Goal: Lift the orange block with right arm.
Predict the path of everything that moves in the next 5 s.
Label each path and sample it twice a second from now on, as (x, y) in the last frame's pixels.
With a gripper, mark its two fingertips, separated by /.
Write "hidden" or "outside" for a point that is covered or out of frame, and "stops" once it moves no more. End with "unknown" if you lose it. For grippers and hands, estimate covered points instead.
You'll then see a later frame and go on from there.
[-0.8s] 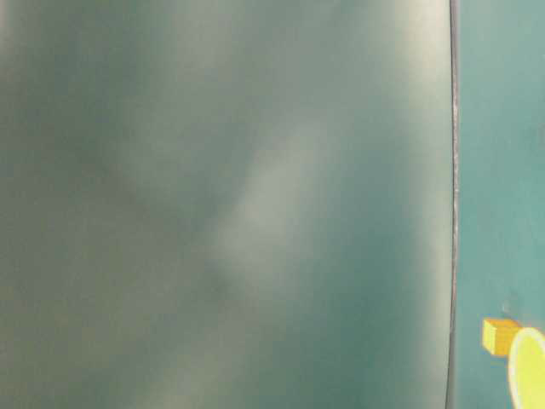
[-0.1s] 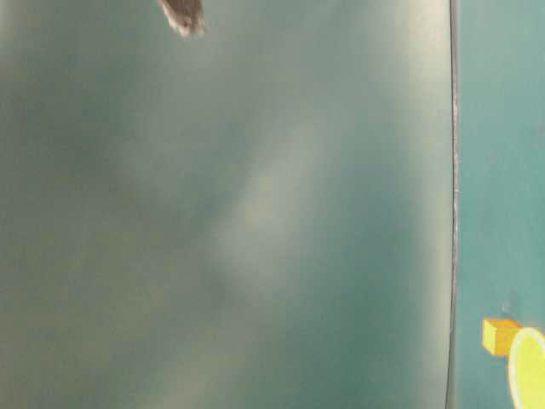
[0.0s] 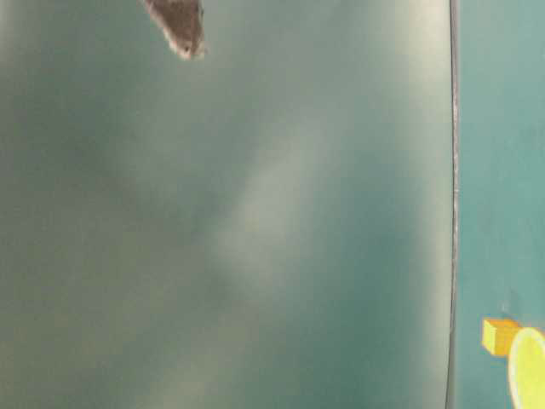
robot's right gripper: (179, 43)/(184, 55) (170, 130)/(176, 133) (177, 228)/(190, 219) (233, 332)/(244, 294) (299, 335)/(306, 287) (284, 358)/(291, 309) outside/(318, 359) (343, 400)/(340, 335) (363, 369)/(354, 309) (385, 324)/(372, 270) (374, 355)/(364, 298)

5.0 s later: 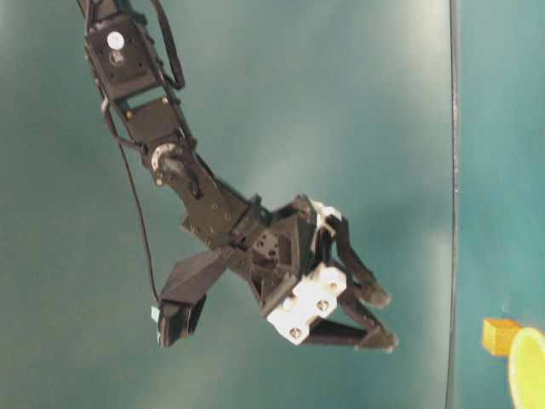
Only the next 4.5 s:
orange block: (502, 337) (502, 337) (502, 337) (502, 337) (502, 337) (502, 338) (502, 339) (499, 340) (451, 343) (405, 346)
robot's right gripper: (373, 353)/(364, 296) (427, 383)/(409, 323) (444, 373)/(421, 316) (457, 373)/(433, 316) (467, 394)/(442, 335) (486, 389)/(458, 331) (502, 365)/(473, 313) (496, 361)/(475, 322) (455, 372)/(437, 331) (399, 364)/(387, 324)

